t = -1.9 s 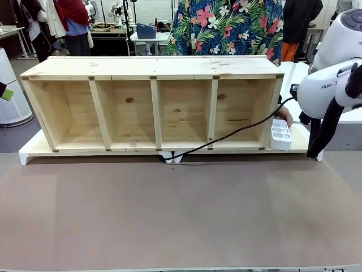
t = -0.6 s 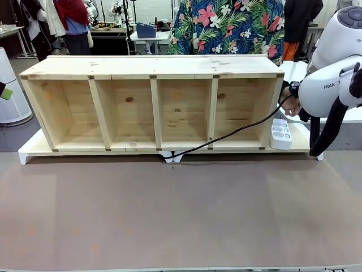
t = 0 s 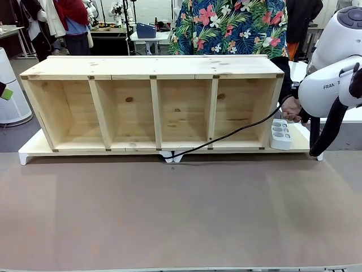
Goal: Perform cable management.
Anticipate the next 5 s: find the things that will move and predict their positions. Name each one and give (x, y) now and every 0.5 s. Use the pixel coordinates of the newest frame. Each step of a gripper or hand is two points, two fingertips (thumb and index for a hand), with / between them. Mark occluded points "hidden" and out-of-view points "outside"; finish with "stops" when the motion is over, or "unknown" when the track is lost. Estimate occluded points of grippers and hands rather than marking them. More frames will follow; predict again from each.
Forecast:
black power cable with plug: (240, 129) (240, 129) (242, 130) (247, 139) (245, 151) (247, 147) (252, 150) (260, 157) (269, 161) (268, 201) (265, 211)
human hand: (284, 116)/(290, 119) (284, 116)/(290, 120) (294, 119)/(299, 124) (295, 103)/(301, 107) (286, 96)/(287, 104) (298, 99)/(301, 106) (310, 104)/(316, 109) (315, 104)/(321, 109) (320, 103)/(325, 108) (300, 113)/(305, 121) (280, 124)/(285, 134)
robot's right gripper: (307, 105)/(303, 104) (309, 106)/(302, 104) (319, 105)/(298, 101) (326, 102)/(297, 95) stops

